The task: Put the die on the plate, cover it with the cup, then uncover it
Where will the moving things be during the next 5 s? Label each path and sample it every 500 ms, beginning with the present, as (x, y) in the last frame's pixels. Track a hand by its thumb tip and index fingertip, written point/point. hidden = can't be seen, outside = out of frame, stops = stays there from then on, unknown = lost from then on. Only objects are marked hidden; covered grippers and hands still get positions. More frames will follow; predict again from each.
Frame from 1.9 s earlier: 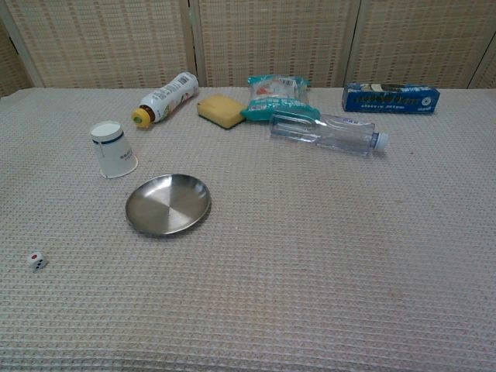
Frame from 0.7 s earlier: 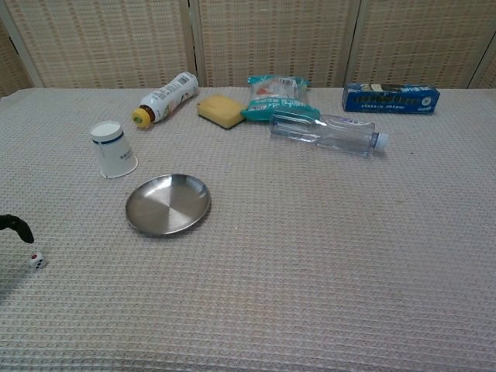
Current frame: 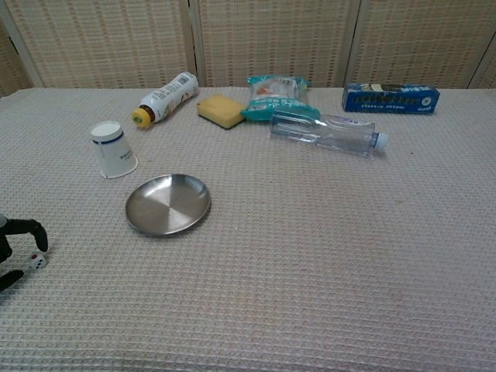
small white die: (36, 261) (36, 261) (47, 249) (79, 215) (130, 195) (161, 207) (164, 218) stops
five-fingered robot hand: (21, 273)/(44, 250) (27, 269)/(43, 252) (40, 255)/(51, 241) (73, 221)/(83, 207) (124, 200)/(133, 188) (156, 196)/(178, 164) (119, 163)/(149, 110) (86, 152)/(110, 101) (107, 150)/(130, 101) (112, 155)/(133, 125) (112, 150)/(125, 131)

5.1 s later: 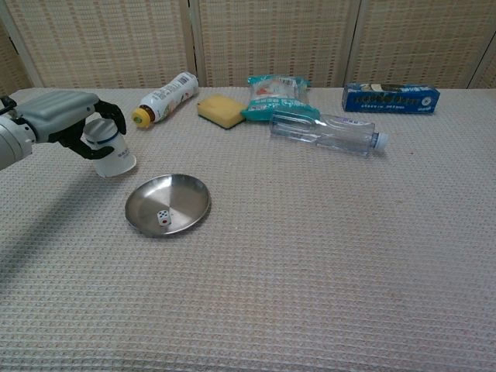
white paper cup: (109, 149) (127, 158) (153, 202) (157, 197) (152, 190) (153, 182) (155, 184) (149, 182) (147, 181) (145, 184) (148, 189)
round metal plate: (168, 204) (168, 204) (168, 204) (168, 204) (166, 202) (165, 200) (162, 198) (159, 199) (154, 196) (156, 203) (149, 201)
five-fingered robot hand: (112, 149)/(123, 133) (126, 158)/(143, 139) (153, 206)/(173, 186) (158, 202)/(177, 182) (155, 195)/(171, 176) (156, 185)/(171, 168) (158, 188)/(173, 171) (154, 186)/(167, 171) (154, 185)/(166, 170) (151, 186)/(164, 172) (154, 192)/(167, 178)

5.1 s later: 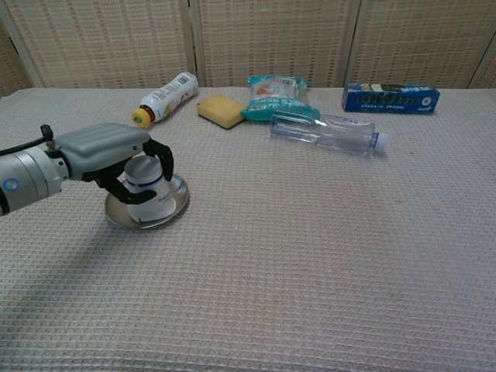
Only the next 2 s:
white paper cup: (149, 191) (139, 177) (98, 175) (45, 202) (43, 207)
five-fingered robot hand: (155, 194)/(168, 179) (145, 181)/(158, 167) (104, 178)/(119, 163) (48, 206)/(75, 174) (19, 202)/(53, 141)

